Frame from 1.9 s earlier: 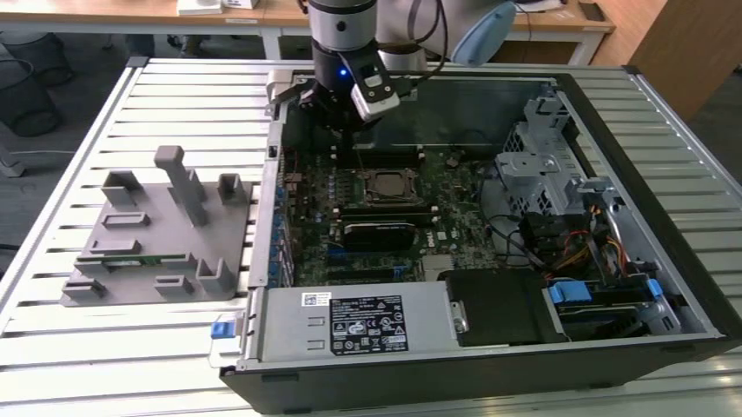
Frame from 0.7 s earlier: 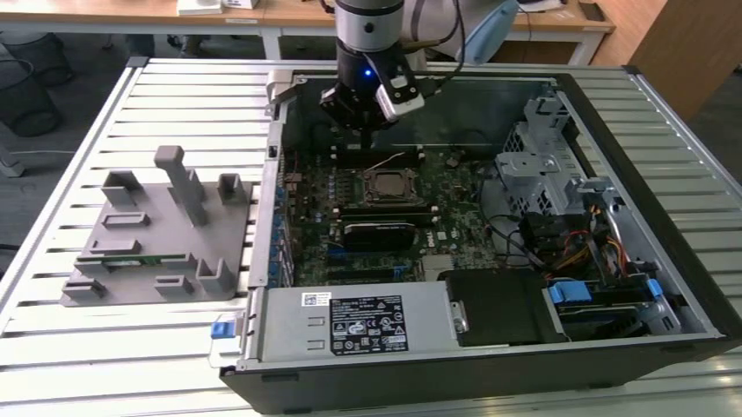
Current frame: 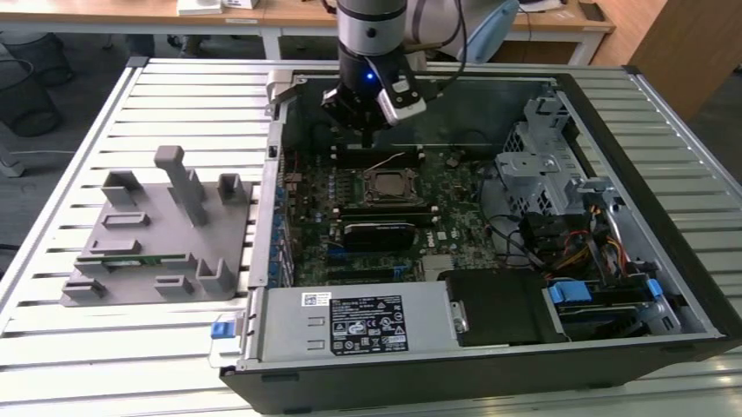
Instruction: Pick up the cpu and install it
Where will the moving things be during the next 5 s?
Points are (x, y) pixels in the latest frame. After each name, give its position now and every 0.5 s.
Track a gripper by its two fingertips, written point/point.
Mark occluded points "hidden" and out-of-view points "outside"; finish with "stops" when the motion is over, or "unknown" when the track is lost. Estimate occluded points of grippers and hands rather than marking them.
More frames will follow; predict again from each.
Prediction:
gripper: (367, 148)/(367, 148) (370, 150)/(370, 150) (371, 152)/(370, 152) (375, 155)/(374, 155) (379, 156)/(379, 156) (380, 158)/(379, 158) (382, 159)/(382, 159) (384, 158)/(383, 158) (386, 158)/(386, 158) (389, 158)/(388, 158) (392, 158)/(392, 158)

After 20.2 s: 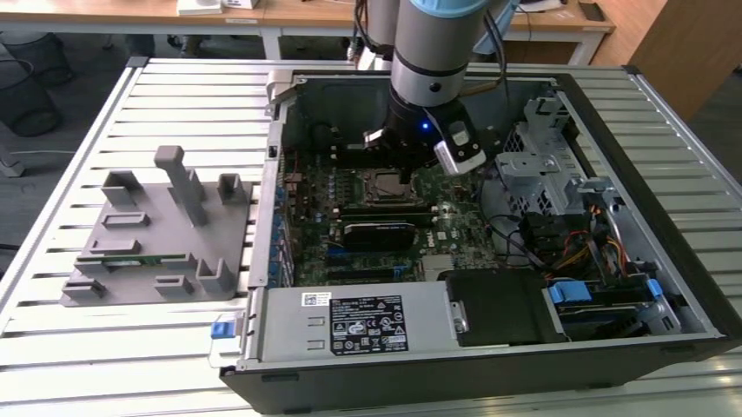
gripper: (403, 183)/(403, 183) (403, 183)/(403, 183) (403, 184)/(403, 184) (404, 185)/(403, 185) (403, 187)/(403, 187) (401, 187)/(400, 187) (399, 191)/(399, 191) (391, 193)/(391, 193) (382, 194)/(382, 194) (381, 198)/(381, 198) (381, 201)/(381, 201)

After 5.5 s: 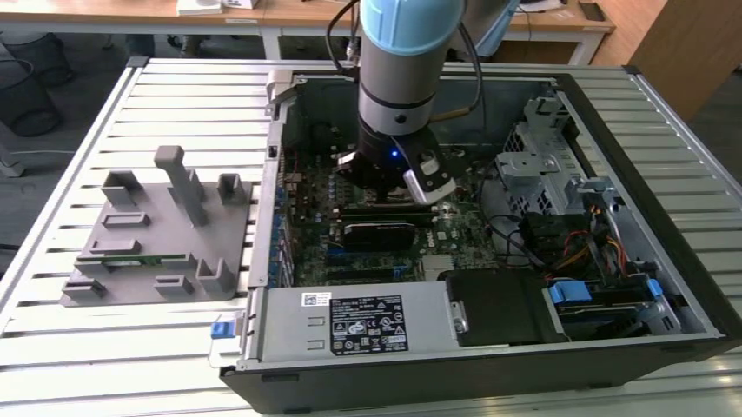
gripper: (380, 201)/(380, 201) (375, 202)/(375, 202) (373, 205)/(373, 205) (373, 206)/(373, 206) (372, 205)/(372, 205) (372, 207)/(371, 207) (371, 207)/(371, 207) stops

